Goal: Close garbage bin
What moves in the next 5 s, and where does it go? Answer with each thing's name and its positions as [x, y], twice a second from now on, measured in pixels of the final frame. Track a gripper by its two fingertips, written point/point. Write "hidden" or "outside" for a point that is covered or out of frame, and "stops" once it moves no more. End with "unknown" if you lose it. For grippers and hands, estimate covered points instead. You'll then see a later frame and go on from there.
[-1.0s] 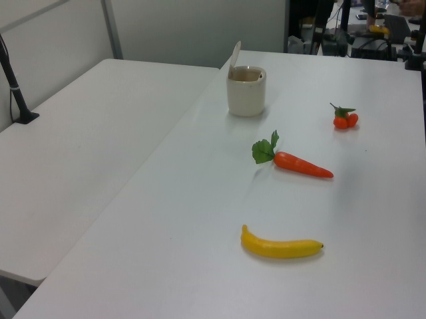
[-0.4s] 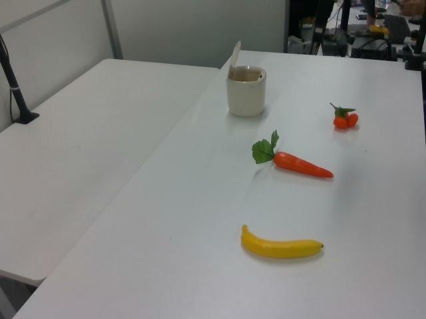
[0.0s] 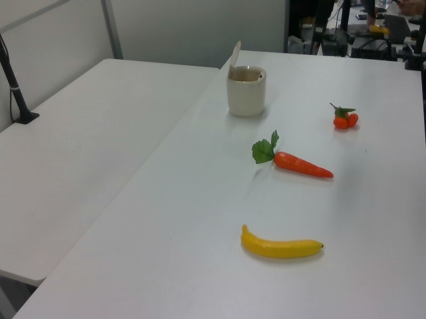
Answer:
gripper: [321, 32]/[317, 41] [321, 31]/[317, 40] [319, 36]/[317, 43] [317, 42]/[317, 42] [308, 46]/[308, 46] [276, 43]/[276, 43] [249, 30]/[249, 30] [233, 21]/[233, 22] [233, 26]/[233, 26] [228, 39]/[228, 39] [228, 42]/[228, 42]

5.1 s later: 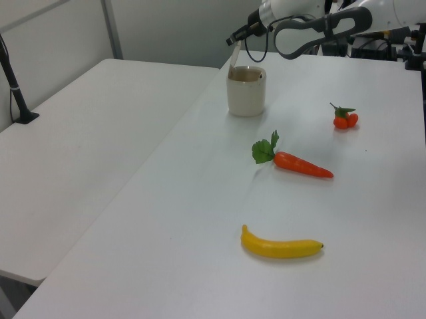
white garbage bin lid: [234, 59] [237, 61] [241, 67] [244, 73] stops
gripper: [229, 42]/[229, 43] [237, 47]/[237, 47] [249, 59]/[248, 59] [255, 69]/[254, 69] [257, 74]/[257, 74] [257, 71]/[257, 71] [274, 52]/[273, 52] [305, 46]/[295, 51] [317, 40]/[304, 47] [321, 42]/[308, 49] [317, 48]/[306, 57]

